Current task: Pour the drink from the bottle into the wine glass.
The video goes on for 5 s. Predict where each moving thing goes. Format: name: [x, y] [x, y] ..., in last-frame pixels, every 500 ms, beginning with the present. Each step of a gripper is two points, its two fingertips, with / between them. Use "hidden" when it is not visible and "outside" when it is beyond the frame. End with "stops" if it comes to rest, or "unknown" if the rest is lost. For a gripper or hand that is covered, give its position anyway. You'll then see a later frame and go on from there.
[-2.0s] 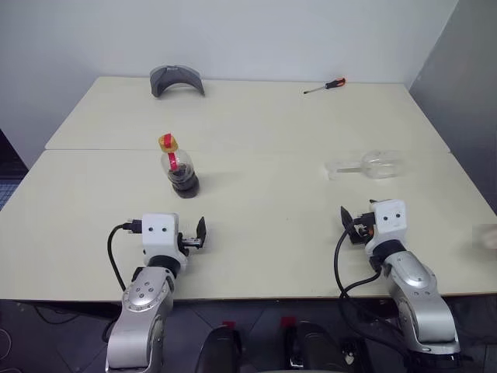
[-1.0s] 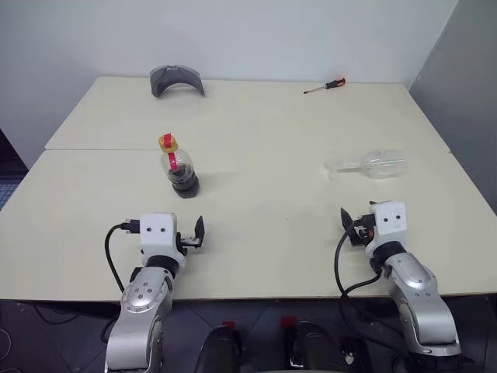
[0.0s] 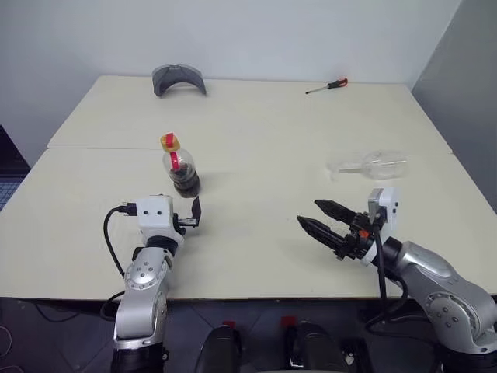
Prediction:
plastic bottle of dark drink: [179, 169] [179, 169] [179, 169] [181, 168] [183, 168] [188, 162] [237, 176] [249, 173] [252, 174] [257, 176] [269, 180]
yellow bottle cap: [169, 141] [169, 141] [169, 141] [171, 140] [173, 141] [178, 133] [232, 142] [252, 142] [256, 145] [262, 144] [268, 138]
left gripper: [158, 195]/[198, 195] [160, 178]/[199, 177] [163, 169]/[200, 168] [168, 161]/[204, 161] [171, 159]/[199, 157] [179, 152]/[204, 153] [241, 166]/[257, 175] [256, 166]/[266, 177] [259, 169]/[270, 180] [266, 170]/[276, 182] [286, 173]/[294, 186]
right gripper: [297, 216]/[314, 201] [295, 215]/[312, 200] [296, 213]/[314, 199] [297, 212]/[315, 198] [296, 213]/[313, 200] [298, 201]/[317, 187] [283, 160]/[304, 145] [237, 152]/[257, 134] [233, 145]/[252, 133] [242, 138]/[252, 132] [246, 129]/[252, 120]

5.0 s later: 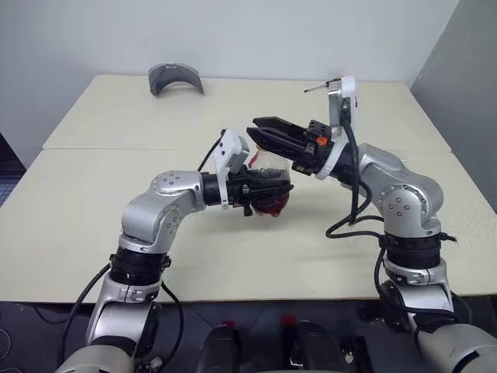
plastic bottle of dark drink: [269, 180] [267, 206] [266, 201] [252, 184] [253, 179] [254, 178] [254, 182] [256, 204] [257, 208] [252, 207] [250, 196]
yellow bottle cap: [268, 138] [267, 167] [266, 162] [251, 148] [252, 144] [253, 144] [253, 149] [254, 169] [253, 171] [248, 172] [246, 160]
left gripper: [286, 173]/[294, 186] [286, 198]/[290, 215] [284, 193]/[288, 209] [264, 176]/[273, 189] [265, 170]/[274, 183] [265, 170]/[274, 183] [266, 175]/[275, 189] [273, 198]/[278, 214] [272, 200]/[279, 216] [266, 196]/[273, 211] [260, 186]/[272, 198]
right gripper: [246, 129]/[252, 120] [246, 169]/[248, 155] [235, 179]/[241, 153] [238, 154]/[255, 132] [232, 151]/[252, 133] [233, 141]/[251, 128] [235, 144]/[243, 135] [237, 171]/[239, 157] [236, 181]/[241, 155] [238, 174]/[249, 144] [229, 171]/[248, 141]

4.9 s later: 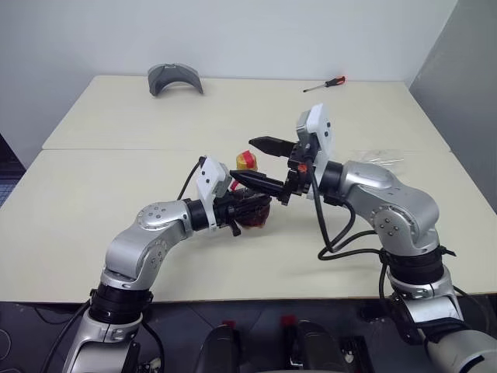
right gripper: [229, 172]/[248, 141] [227, 167]/[248, 139] [227, 161]/[247, 133] [233, 158]/[253, 128] [256, 164]/[274, 137] [250, 166]/[269, 137] [237, 166]/[256, 135] [232, 163]/[251, 133] [240, 164]/[259, 133] [266, 165]/[285, 138] [261, 165]/[279, 137]

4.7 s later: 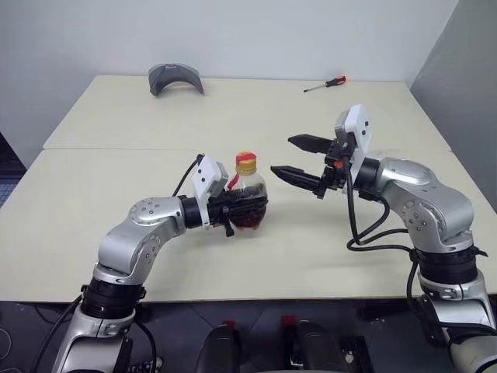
plastic bottle of dark drink: [248, 196] [248, 195] [248, 194] [248, 194] [248, 194] [246, 192] [224, 180] [179, 168] [151, 154] [151, 164] [151, 165]
yellow bottle cap: [246, 161] [247, 160] [247, 159] [247, 158] hidden hidden hidden hidden [202, 187] stops
left gripper: [258, 187]/[268, 200] [258, 186]/[268, 200] [259, 185]/[269, 199] [259, 185]/[269, 199] [259, 185]/[269, 199] [255, 183]/[266, 197] [228, 172]/[244, 182] [173, 158]/[195, 164] [140, 146]/[164, 148] [140, 155]/[164, 157] [135, 160]/[166, 161]
right gripper: [270, 167]/[287, 139] [255, 164]/[273, 135] [239, 160]/[259, 131] [245, 169]/[263, 139] [265, 163]/[283, 136] [266, 169]/[284, 142] [262, 186]/[278, 157] [245, 190]/[263, 160] [227, 178]/[250, 150] [226, 176]/[250, 149] [225, 172]/[250, 146]

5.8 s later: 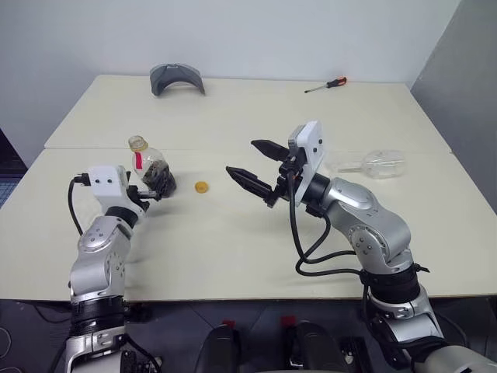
clear wine glass: [369, 165] [369, 165] [369, 165] [369, 165] [371, 164] [372, 163] [375, 160] [373, 157] [369, 157] [370, 157] [367, 153]
left gripper: [127, 169]/[168, 169] [141, 194]/[177, 194] [202, 195]/[232, 205] [264, 197]/[284, 228] [263, 194]/[282, 225] [262, 190]/[279, 222] [262, 187]/[277, 219] stops
right gripper: [225, 167]/[251, 142] [232, 180]/[256, 155] [289, 194]/[314, 175] [337, 179]/[371, 173] [340, 171]/[375, 166] [342, 164]/[380, 160] [347, 155]/[384, 153] [349, 143]/[383, 146] [354, 144]/[382, 152] [350, 147]/[376, 159] [349, 154]/[358, 158]

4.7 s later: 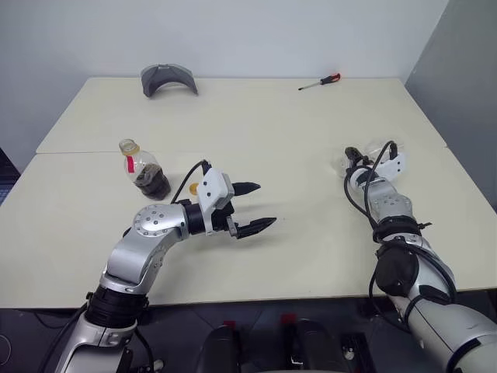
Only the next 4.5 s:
clear wine glass: [370, 158] [359, 143] [312, 127] [271, 128] [265, 142] [270, 144] [269, 141] [267, 139] [271, 142] [293, 134]
left gripper: [261, 186]/[276, 218] [259, 187]/[276, 219] [231, 193]/[254, 218] [201, 200]/[231, 217] [194, 204]/[227, 217] [194, 202]/[229, 214] [196, 197]/[230, 210] [198, 193]/[232, 206] [199, 191]/[234, 204] [201, 189]/[235, 203]
right gripper: [348, 148]/[373, 161] [342, 150]/[350, 153] [303, 146]/[313, 146] [271, 150]/[280, 149] [266, 163]/[275, 162] [271, 164]/[280, 163] [269, 162]/[278, 160] [267, 160]/[276, 158] [271, 162]/[280, 160] [284, 155]/[293, 155]

